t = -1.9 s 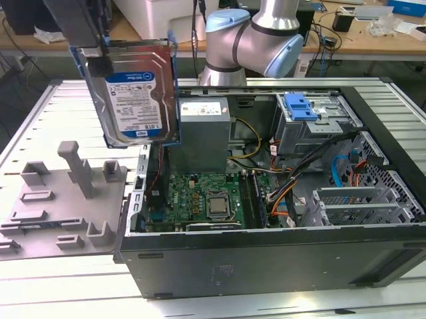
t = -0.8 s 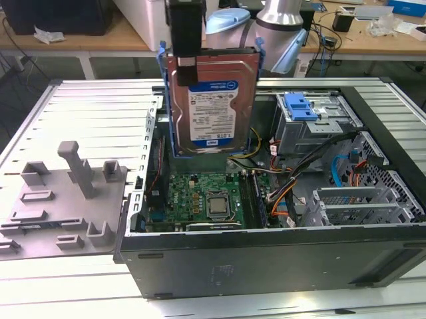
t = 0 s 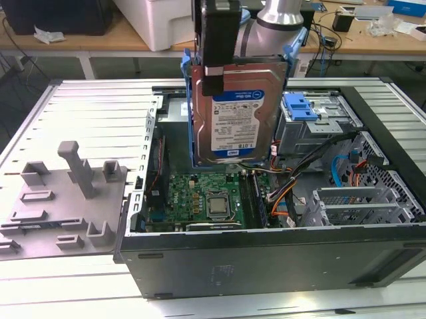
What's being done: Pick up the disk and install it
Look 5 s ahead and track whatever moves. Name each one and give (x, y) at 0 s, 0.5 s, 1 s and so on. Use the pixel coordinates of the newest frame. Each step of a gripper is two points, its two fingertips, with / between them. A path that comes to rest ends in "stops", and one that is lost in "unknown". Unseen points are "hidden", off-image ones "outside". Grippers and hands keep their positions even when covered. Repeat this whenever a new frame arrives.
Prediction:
hard disk in blue caddy: (236, 112) (249, 118) (258, 122) (264, 124) (265, 124) (266, 124) (267, 124) (270, 124) (279, 125) (294, 126) (309, 128)
gripper: (206, 83)/(209, 95) (223, 90)/(227, 104) (233, 95)/(238, 109) (235, 95)/(240, 109) (236, 95)/(241, 109) (236, 95)/(241, 109) (239, 95)/(243, 109) (241, 95)/(245, 109) (253, 95)/(258, 109) (268, 96)/(275, 110) (283, 98)/(290, 112)

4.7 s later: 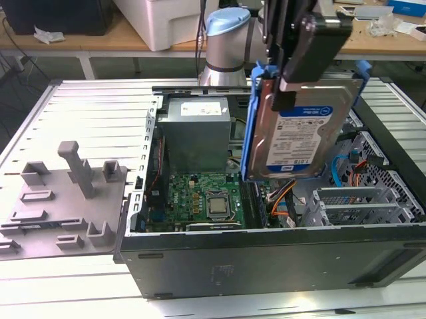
hard disk in blue caddy: (300, 126) (314, 129) (328, 131) (342, 134) (360, 135) (373, 136) (376, 136) (378, 136) (379, 136) (383, 136) (388, 135)
gripper: (273, 96)/(280, 111) (290, 99)/(298, 113) (304, 101)/(313, 116) (322, 103)/(332, 119) (342, 104)/(353, 120) (355, 105)/(367, 120) (357, 105)/(370, 120) (358, 105)/(371, 120) (359, 105)/(372, 120) (363, 104)/(376, 120) (370, 104)/(383, 119)

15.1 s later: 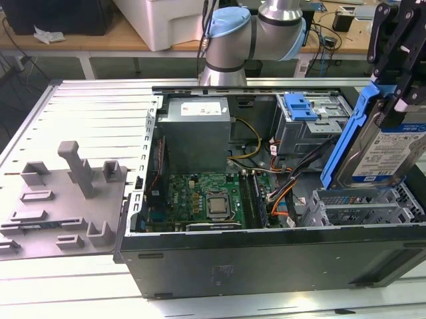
hard disk in blue caddy: (391, 140) (391, 141) (392, 143) (392, 144) (393, 146) (393, 147) stops
gripper: (372, 111)/(385, 126) (372, 113)/(385, 127) (372, 114)/(385, 129) (373, 115)/(386, 130) (373, 117)/(386, 132) (374, 118)/(386, 133) (373, 118)/(386, 134) (373, 119)/(386, 134) stops

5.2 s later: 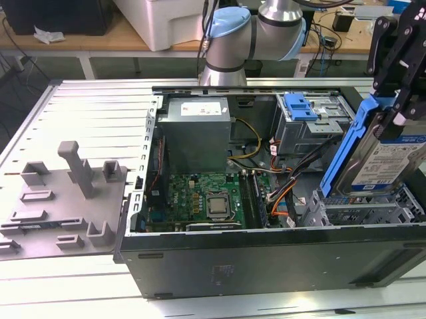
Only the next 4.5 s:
hard disk in blue caddy: (391, 150) (391, 151) (390, 152) (390, 153) (389, 154) (389, 154) (389, 156) (388, 158) (387, 160) (386, 161)
gripper: (372, 122)/(384, 137) (371, 123)/(383, 138) (371, 124)/(383, 139) (370, 125)/(382, 140) (370, 126)/(382, 141) (370, 127)/(382, 142) (370, 128)/(382, 143) (370, 129)/(382, 145) (369, 131)/(381, 146) (367, 135)/(378, 151)

